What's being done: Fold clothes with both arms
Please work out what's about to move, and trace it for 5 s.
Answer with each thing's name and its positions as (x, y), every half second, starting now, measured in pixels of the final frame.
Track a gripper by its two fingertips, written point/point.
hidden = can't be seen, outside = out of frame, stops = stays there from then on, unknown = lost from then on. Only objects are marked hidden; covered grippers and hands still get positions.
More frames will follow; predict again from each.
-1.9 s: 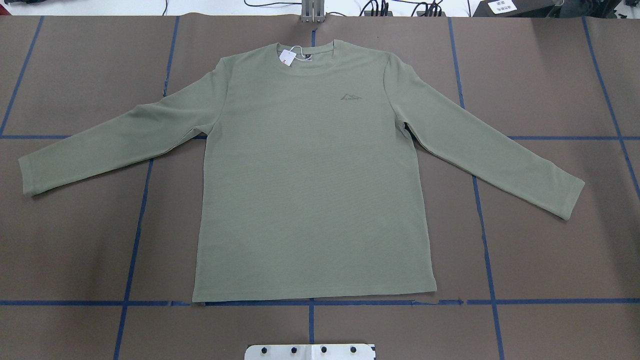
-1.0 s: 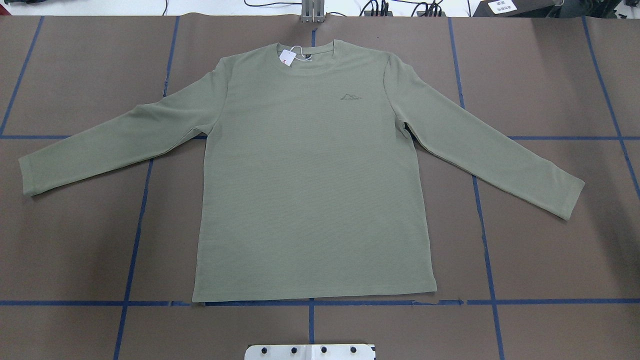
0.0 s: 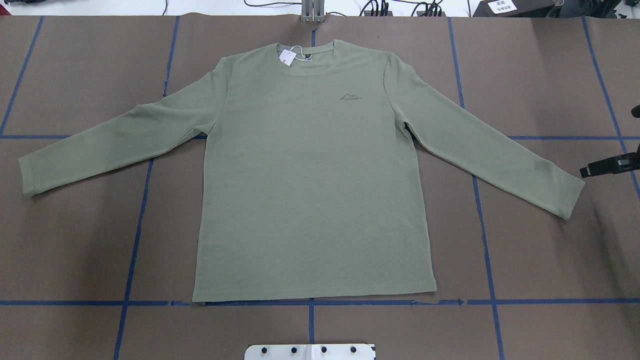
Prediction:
green long-sleeved shirt: (309, 170) (309, 170) (309, 170) (309, 170) (309, 170) (307, 170) (301, 169) (295, 168) (290, 169) stops
robot's right gripper: (582, 173)/(614, 168) (562, 189)/(595, 182) (560, 195)/(592, 188) (561, 199)/(584, 194) (568, 200)/(569, 199) (566, 181)/(567, 181) (509, 121)/(511, 121) (414, 73)/(415, 73) (297, 34)/(299, 33) (237, 73)/(239, 73) (237, 89)/(239, 89)

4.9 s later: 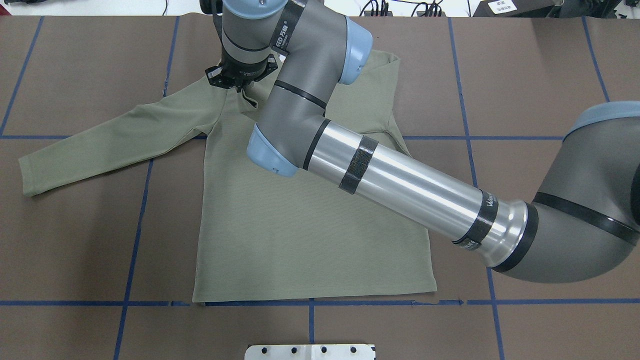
robot's left gripper: outside outside outside outside outside/(20, 146) outside/(32, 160) outside/(35, 164) (3, 175)/(40, 168) (10, 175)/(39, 169) (21, 173)/(33, 170) (33, 168)/(34, 168)
robot's right gripper: (238, 89)/(239, 88) (203, 103)/(219, 99) (191, 109)/(233, 103) (263, 87)/(306, 85) (382, 75)/(425, 70) (481, 89)/(525, 80) (515, 111)/(557, 99) stops

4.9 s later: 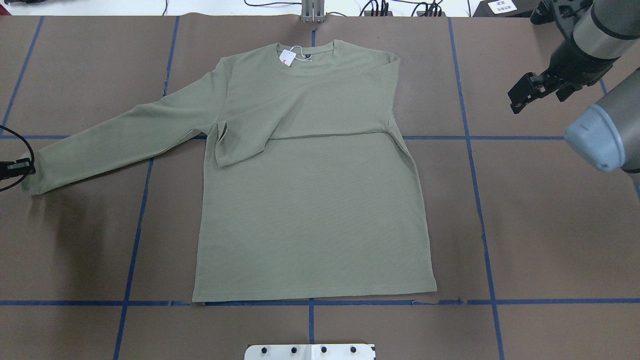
green long-sleeved shirt: (290, 172) (295, 172) (299, 171) (306, 172) (312, 175) stops
robot's left gripper: (31, 169)/(32, 169) (75, 150)/(76, 150) (136, 86)/(137, 86) (214, 26)/(215, 26) (333, 53)/(335, 52) (358, 89)/(359, 89) (385, 120)/(389, 118) (376, 139)/(404, 122) (315, 147)/(353, 132) (224, 168)/(264, 163) (174, 184)/(215, 182)
robot's right gripper: (514, 110)/(556, 98) (525, 119)/(567, 108) (563, 142)/(607, 133) (574, 148)/(618, 141) (576, 149)/(619, 142) (576, 149)/(619, 142) (573, 146)/(617, 140) (570, 144)/(614, 137) (554, 138)/(596, 135) (494, 169)/(533, 171) (440, 225)/(480, 228)

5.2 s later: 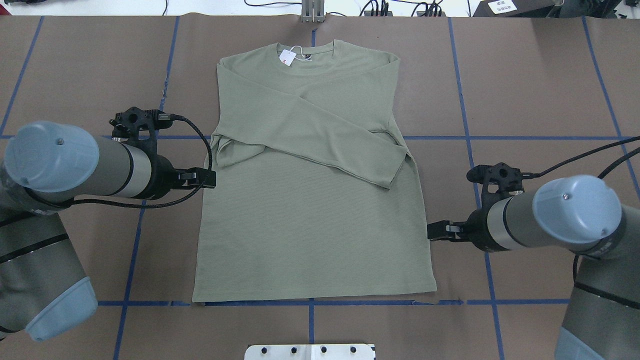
robot's left gripper: (169, 186)/(209, 184) (169, 188)/(210, 186) (171, 190)/(211, 188) (172, 190)/(212, 188) (174, 190)/(214, 187) (174, 190)/(215, 188) (175, 190)/(215, 188) (176, 190)/(217, 188) (175, 220)/(215, 213) (196, 288)/(235, 276) (192, 292)/(228, 281)
robot's right gripper: (426, 246)/(466, 248) (419, 261)/(458, 262) (410, 278)/(448, 277) (405, 279)/(443, 278) (407, 281)/(444, 280) (412, 281)/(442, 281) (417, 281)/(435, 281) (423, 277)/(425, 277) (421, 270)/(422, 270) (419, 263)/(420, 263) (418, 260)/(420, 260)

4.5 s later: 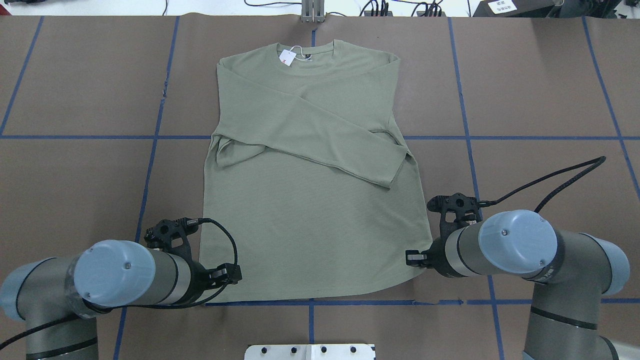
green long-sleeved shirt: (313, 176) (313, 176) (313, 176) (313, 176) (312, 175) (313, 177) (322, 207) (327, 240) (324, 212) (322, 193) (319, 182)
robot's left gripper: (196, 289)/(235, 277) (192, 292)/(227, 281) (188, 292)/(221, 282) (196, 290)/(215, 285) (206, 289)/(208, 288) (199, 287)/(200, 287) (196, 323)/(198, 323) outside (187, 310)/(189, 310) (191, 224)/(193, 224) (200, 163)/(201, 163)
robot's right gripper: (419, 263)/(420, 263) (418, 260)/(420, 260) (419, 257)/(420, 257) (419, 255)/(420, 255) (419, 254)/(420, 254) (428, 257)/(429, 257) (464, 300)/(466, 300) (492, 337)/(494, 337) (456, 253)/(458, 253) (435, 166)/(436, 166) (414, 124)/(415, 124)

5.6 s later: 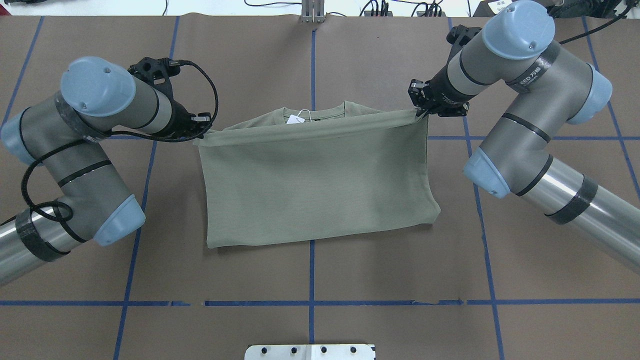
green long-sleeved shirt: (317, 175) (318, 172) (319, 170) (321, 166) (318, 162) (319, 164) stops
robot's left gripper: (200, 134)/(201, 134) (206, 127)/(207, 127) (215, 123)/(216, 122) (212, 119)/(213, 118) (204, 112)/(205, 112) (206, 112)/(208, 111) (196, 115)/(223, 107) (197, 114)/(225, 107) (202, 114)/(230, 105) stops
robot's right gripper: (418, 113)/(420, 114) (416, 105)/(417, 105) (415, 100)/(417, 100) (418, 96)/(419, 97) (413, 95)/(414, 96) (412, 94)/(413, 95) (409, 92)/(415, 95) (402, 92)/(425, 102) (410, 147)/(443, 159) (419, 191)/(453, 200) (419, 202)/(438, 206)

